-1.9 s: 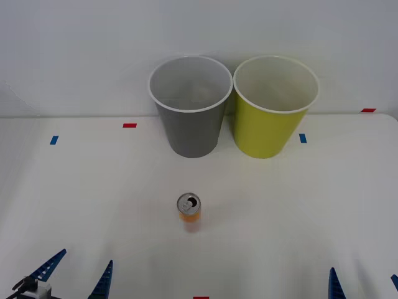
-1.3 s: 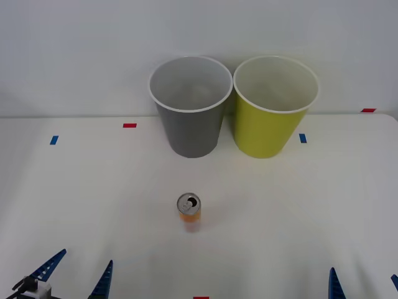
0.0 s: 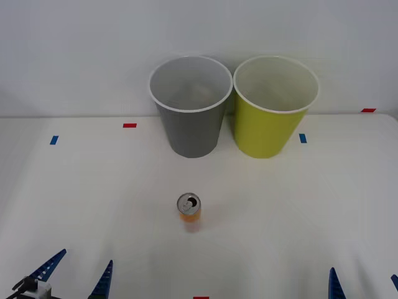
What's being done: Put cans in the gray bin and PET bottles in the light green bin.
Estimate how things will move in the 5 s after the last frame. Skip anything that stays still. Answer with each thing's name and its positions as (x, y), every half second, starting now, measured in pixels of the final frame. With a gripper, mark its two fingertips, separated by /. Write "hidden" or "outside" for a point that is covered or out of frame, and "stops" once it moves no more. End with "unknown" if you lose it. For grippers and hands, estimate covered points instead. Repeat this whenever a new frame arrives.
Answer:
robot's left gripper: (110, 263)/(66, 252) (110, 263)/(66, 252) (110, 263)/(66, 252) (114, 265)/(72, 254) (134, 263)/(94, 241) (160, 254)/(125, 226) (179, 243)/(146, 214) (196, 233)/(165, 203) (206, 224)/(175, 195) (211, 218)/(180, 189) (216, 222)/(184, 193)

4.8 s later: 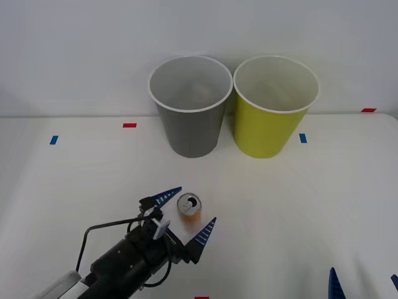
orange and pink drink can: (190, 212) (190, 213) (191, 215) (190, 216) (185, 206) (169, 185) (145, 161) (125, 115) (139, 63) (172, 37) (192, 36)
robot's left gripper: (213, 219)/(182, 191) (216, 221)/(185, 192) (211, 216)/(189, 197) (199, 207)/(199, 206) (198, 199)/(197, 199) (181, 173)/(180, 172) (156, 152)/(156, 151) (137, 100)/(137, 100) (153, 52)/(153, 51) (187, 23)/(186, 22) (204, 26)/(203, 25)

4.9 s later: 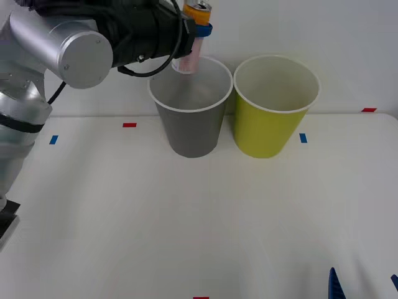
orange and pink drink can: (192, 35) (198, 43) hidden hidden (182, 121) hidden hidden hidden hidden hidden hidden
robot's left gripper: (204, 24)/(203, 24) (210, 32)/(209, 32) (219, 39)/(201, 29) (199, 43)/(163, 17) (165, 102)/(128, 77) (149, 141)/(112, 118) (143, 161)/(103, 142) (134, 186)/(91, 171) (101, 232)/(55, 223) (78, 264)/(26, 259) (78, 267)/(25, 263)

